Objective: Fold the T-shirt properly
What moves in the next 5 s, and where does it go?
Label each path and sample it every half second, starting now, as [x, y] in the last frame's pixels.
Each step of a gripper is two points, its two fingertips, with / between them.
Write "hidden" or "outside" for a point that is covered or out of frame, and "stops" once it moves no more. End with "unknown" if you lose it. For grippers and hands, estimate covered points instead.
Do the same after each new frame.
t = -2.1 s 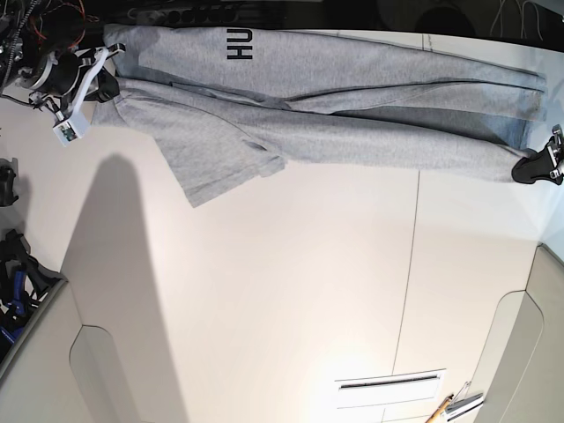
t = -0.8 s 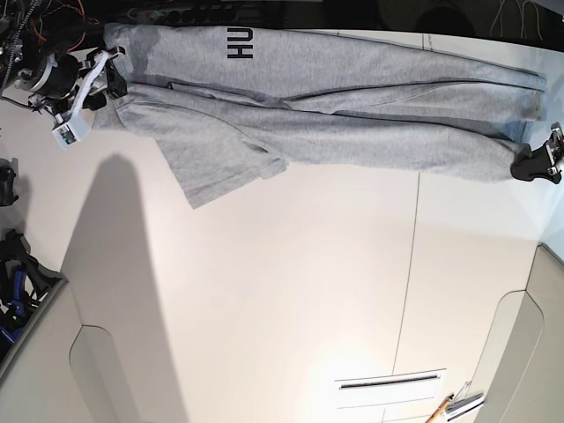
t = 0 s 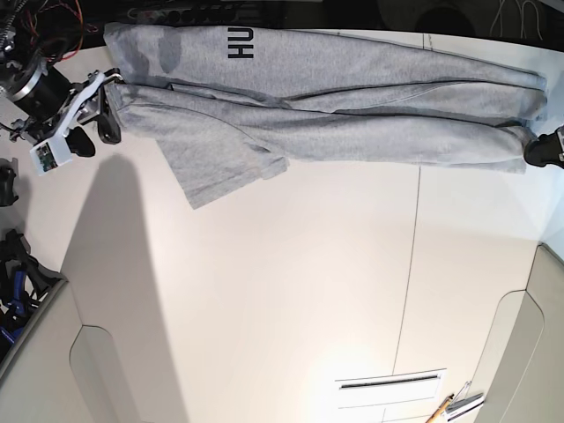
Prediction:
robot's left gripper: [536, 155]/[528, 159] [538, 164]/[529, 169] [538, 166]/[530, 171] [538, 167]/[530, 172] [539, 168]/[531, 173] [539, 168]/[531, 173] [537, 168]/[529, 173] [537, 168]/[529, 173] [545, 158]/[534, 162] [547, 146]/[533, 151] [547, 146]/[532, 152]
robot's right gripper: [108, 144]/[85, 154] [107, 184]/[86, 190] [170, 192]/[152, 194] [171, 210]/[170, 211] [192, 146]/[192, 147] [223, 87]/[223, 87] [232, 60]/[232, 61] [225, 59]/[207, 71] [215, 79]/[190, 95] [207, 105]/[182, 120] [207, 104]/[182, 120]

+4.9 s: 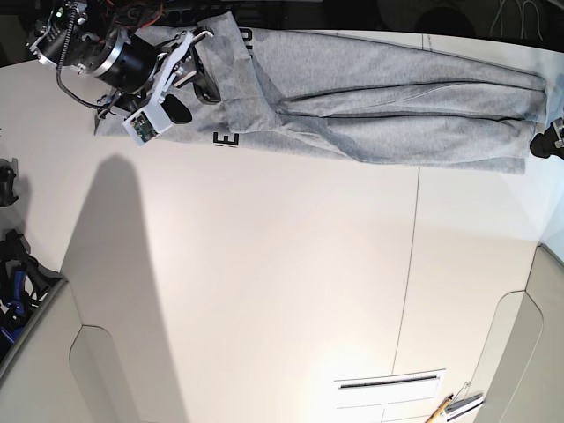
grey T-shirt with black lettering: [311, 94] [311, 94] [310, 94] [309, 93] [307, 93] [296, 93] [279, 92] [266, 91] [260, 90] stops
robot's left gripper: [548, 146]/[532, 152] [543, 132]/[528, 138] [526, 129]/[514, 136] [517, 126]/[512, 128] [512, 126]/[511, 127] [500, 149]/[498, 148] [419, 129]/[417, 126] [374, 122]/[372, 120] [326, 106]/[325, 103] [330, 129]/[318, 105] [341, 109]/[341, 108]
robot's right gripper: [207, 104]/[182, 120] [207, 104]/[182, 120] [207, 104]/[182, 120] [207, 104]/[182, 120] [206, 106]/[180, 121] [193, 112]/[167, 127] [115, 132]/[88, 139] [58, 134]/[33, 135] [72, 121]/[49, 120] [73, 126]/[49, 126] [72, 129]/[49, 129]

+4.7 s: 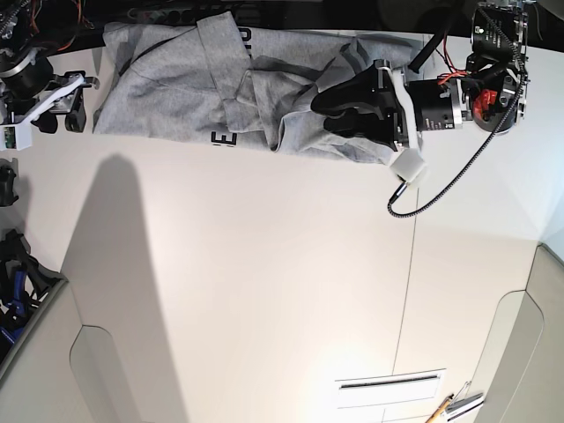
grey T-shirt with black lettering: [260, 90] [260, 90] [260, 90] [260, 89] [260, 89] [260, 89] [260, 89] [261, 91] [263, 96] [280, 100] [318, 100]
robot's left gripper: [330, 125]/[318, 101] [347, 108]/[346, 107] [335, 91]/[335, 91] [290, 59]/[290, 58] [330, 102]/[330, 102] [334, 105]/[333, 104] [334, 105]/[333, 104] [360, 124]/[360, 124] [416, 115]/[416, 115] stops
robot's right gripper: [72, 129]/[49, 129] [72, 129]/[49, 129] [72, 129]/[49, 129] [72, 129]/[49, 129] [81, 119]/[50, 117] [115, 91]/[91, 86] [136, 90]/[114, 84] [127, 84]/[125, 83] [120, 107]/[118, 107] [160, 142]/[158, 142] [317, 119]/[315, 121]

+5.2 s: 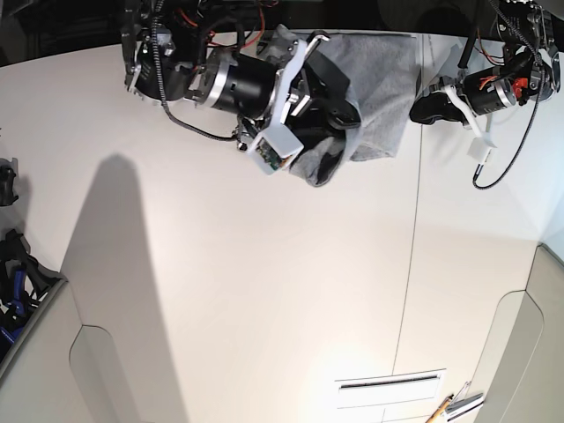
grey T-shirt with black lettering: [330, 100] [337, 100] [339, 99] stops
robot's left gripper: [412, 114]/[412, 114] [412, 114]/[412, 114] [407, 113]/[407, 113] [407, 113]/[407, 113] [441, 137]/[441, 137] [442, 129]/[442, 129] [416, 80]/[405, 68] [382, 56]/[372, 44] [376, 50]/[364, 38] [390, 64]/[377, 53] [380, 62]/[366, 50]
robot's right gripper: [346, 128]/[344, 131] [377, 119]/[375, 122] [400, 130]/[395, 136] [424, 142]/[411, 157] [325, 202]/[325, 202] [271, 178]/[271, 178] [283, 166]/[283, 166] [310, 157]/[310, 157] [310, 142]/[310, 142] stops

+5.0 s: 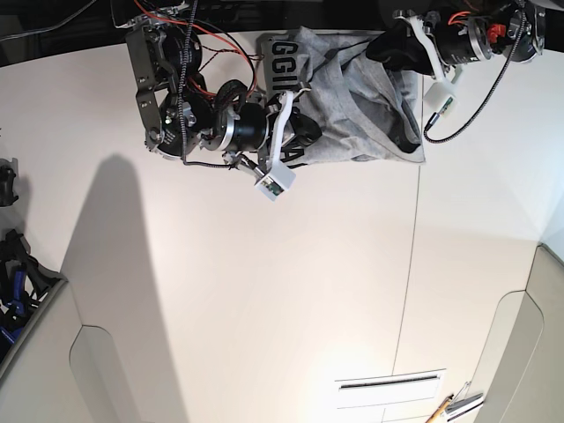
grey T-shirt with black lettering: [342, 98] [343, 98] [348, 98] [348, 97] [347, 97] [346, 97] [346, 97] [346, 98] [359, 105] [259, 177] [187, 184]
robot's left gripper: [380, 62]/[366, 50] [382, 52]/[381, 51] [427, 66]/[426, 65] [428, 49]/[427, 48] [442, 55]/[433, 45] [494, 80]/[483, 72] [493, 83]/[483, 75] [493, 83]/[483, 75] [489, 95]/[479, 87] [489, 96]/[478, 88] [492, 105]/[481, 97]
robot's right gripper: [311, 142]/[311, 142] [311, 142]/[311, 142] [310, 142]/[310, 142] [310, 142]/[309, 142] [309, 142]/[309, 142] [313, 190]/[313, 190] [382, 133]/[382, 134] [369, 99]/[369, 99] [361, 87]/[361, 87] [261, 175]/[261, 175] [167, 167]/[167, 167]

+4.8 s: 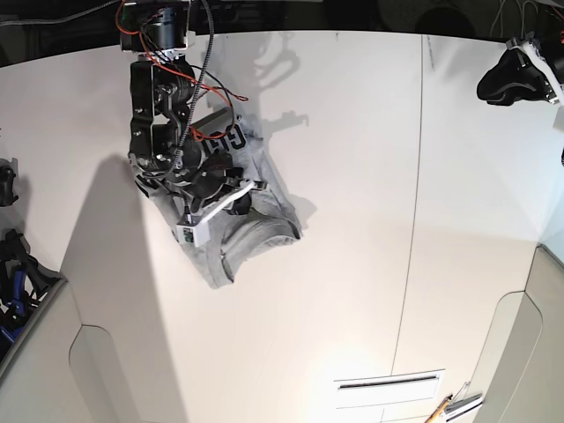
grey T-shirt with black lettering: [215, 195] [154, 172] [97, 151] [71, 141] [64, 137] stops
robot's left gripper: [490, 99]/[479, 91] [494, 108]/[483, 100] [494, 108]/[483, 100] [494, 108]/[483, 100] [494, 108]/[483, 100] [493, 107]/[482, 100] [486, 60]/[475, 53] outside outside outside outside
robot's right gripper: [219, 172]/[219, 172] [131, 156]/[131, 156] [113, 137]/[113, 136] [80, 129]/[80, 129] [62, 165]/[62, 165] [69, 174]/[69, 174] [115, 47]/[115, 47] outside outside outside outside

